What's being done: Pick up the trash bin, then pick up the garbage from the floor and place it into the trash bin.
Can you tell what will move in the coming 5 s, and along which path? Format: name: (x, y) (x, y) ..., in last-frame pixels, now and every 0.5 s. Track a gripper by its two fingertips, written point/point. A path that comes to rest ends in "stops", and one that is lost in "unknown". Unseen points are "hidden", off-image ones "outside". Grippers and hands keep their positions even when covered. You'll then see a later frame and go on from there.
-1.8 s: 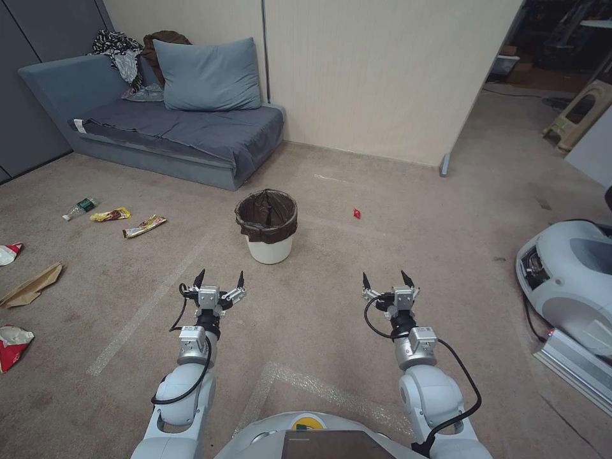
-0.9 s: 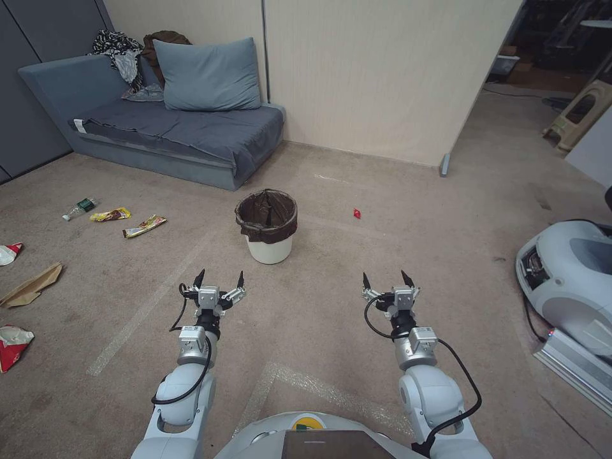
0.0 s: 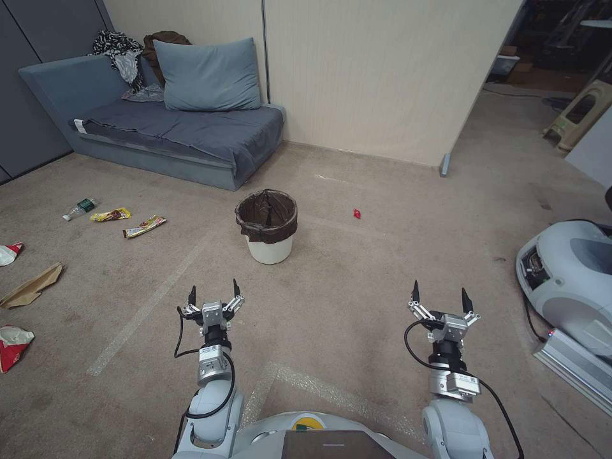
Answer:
white trash bin with dark liner: (267, 226) (267, 226) (266, 236) (264, 254) (262, 267) (261, 274) stops
small red wrapper: (357, 213) (357, 213) (359, 221) (364, 235) (367, 245) (368, 250) stops
robot's left gripper: (197, 286)/(236, 279) (196, 285)/(235, 278) (196, 284)/(235, 277) (197, 284)/(236, 277) (195, 283)/(235, 276) (192, 280)/(232, 272) (183, 255)/(222, 249) (176, 232)/(214, 230) (191, 226)/(225, 224) (213, 245)/(244, 243) (217, 251)/(247, 248)
robot's right gripper: (463, 289)/(417, 281) (460, 286)/(415, 279) (457, 284)/(413, 278) (456, 284)/(412, 278) (457, 284)/(412, 277) (455, 283)/(411, 277) (454, 282)/(410, 276) (455, 281)/(412, 275) (450, 284)/(408, 278) stops

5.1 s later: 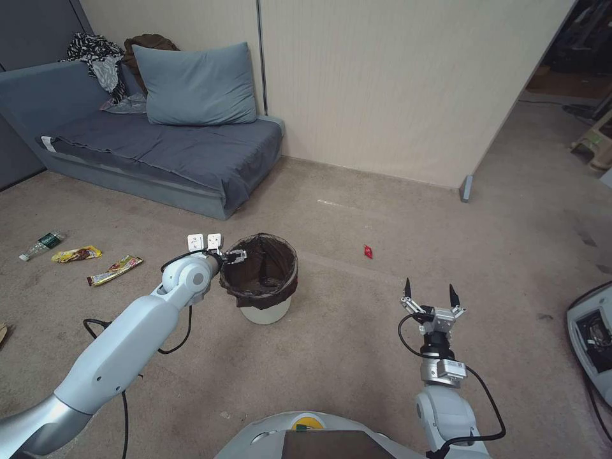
white trash bin with dark liner: (260, 277) (260, 277) (260, 277) (260, 277) (262, 277) (264, 277) (265, 277) (278, 273) (275, 272) (277, 287) (286, 302)
robot's left gripper: (218, 252)/(247, 248) (217, 257)/(246, 252) (216, 261)/(245, 256) (221, 264)/(244, 259) (233, 264)/(240, 262) (237, 264)/(238, 264) (237, 265)/(239, 265) (248, 260)/(249, 260) (246, 255)/(247, 254) (239, 273)/(239, 272) (244, 281)/(244, 281)
robot's right gripper: (450, 285)/(409, 278) (448, 285)/(407, 278) (448, 284)/(406, 277) (444, 283)/(403, 277) (443, 282)/(402, 276) (444, 281)/(403, 275) (445, 279)/(404, 272) (454, 276)/(412, 268) (461, 275)/(418, 267) stops

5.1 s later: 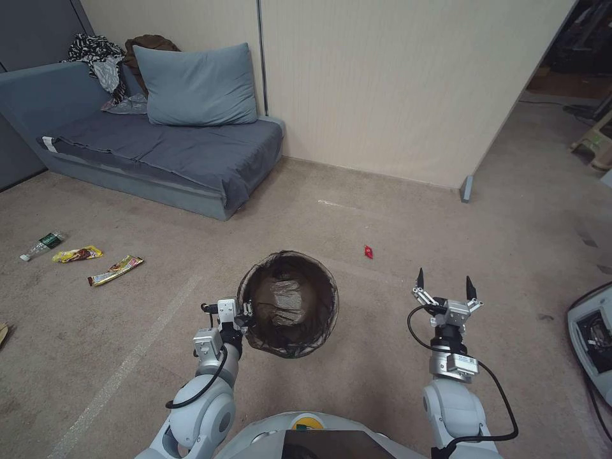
small red wrapper: (368, 251) (368, 251) (371, 261) (378, 287) (386, 315) (389, 328) (393, 340) (395, 348) stops
robot's right gripper: (465, 277)/(421, 268) (469, 277)/(424, 269) (468, 277)/(423, 270) (468, 276)/(423, 269) (467, 276)/(422, 268) (467, 276)/(422, 269) (466, 277)/(421, 270) (469, 284)/(426, 282) (461, 297)/(424, 299) (430, 305)/(398, 309) (410, 319)/(381, 326)

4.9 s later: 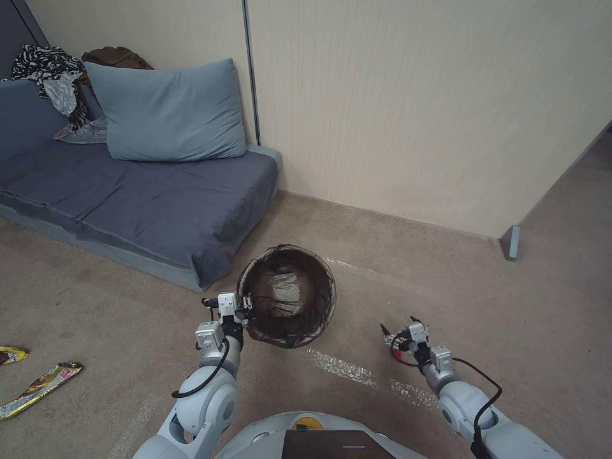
small red wrapper: (395, 348) (395, 348) (395, 348) (395, 348) (395, 348) (395, 348) (394, 347) (393, 347) (393, 346) (397, 336) (411, 285)
robot's right gripper: (411, 317)/(382, 324) (409, 325)/(380, 331) (410, 338)/(381, 343) (410, 342)/(381, 347) (412, 345)/(383, 348) (412, 349)/(383, 352) (408, 346)/(382, 349) (402, 352)/(386, 353) (401, 352)/(395, 352) (399, 352)/(399, 352) (414, 304)/(414, 304)

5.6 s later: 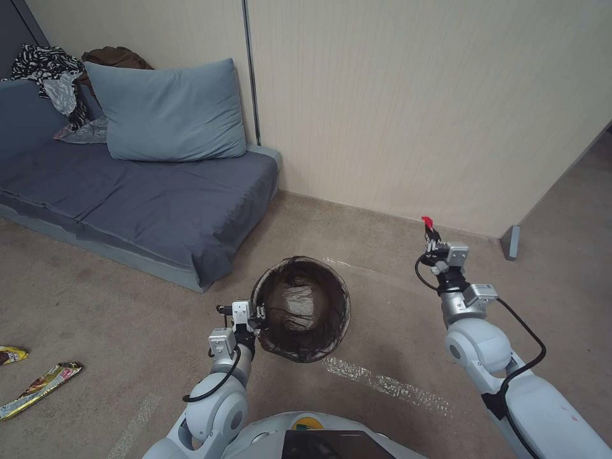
small red wrapper: (428, 224) (381, 219) (334, 252) (312, 287) (312, 301) (310, 315) (306, 330) (303, 327) (298, 323) stops
robot's right gripper: (431, 225)/(431, 225) (386, 215)/(386, 215) (335, 249)/(335, 249) (305, 296)/(305, 296) (304, 308)/(304, 308) (316, 298)/(302, 311) (332, 280)/(303, 303) (396, 221)/(357, 233) (442, 246)/(399, 249) (438, 269)/(396, 270) (434, 267)/(393, 269)

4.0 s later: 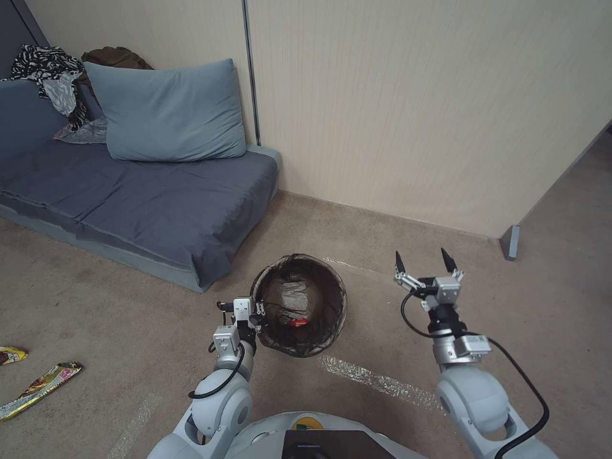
robot's right gripper: (442, 246)/(399, 249) (438, 269)/(396, 270) (434, 267)/(393, 269) (431, 266)/(390, 267) (430, 263)/(389, 264) stops

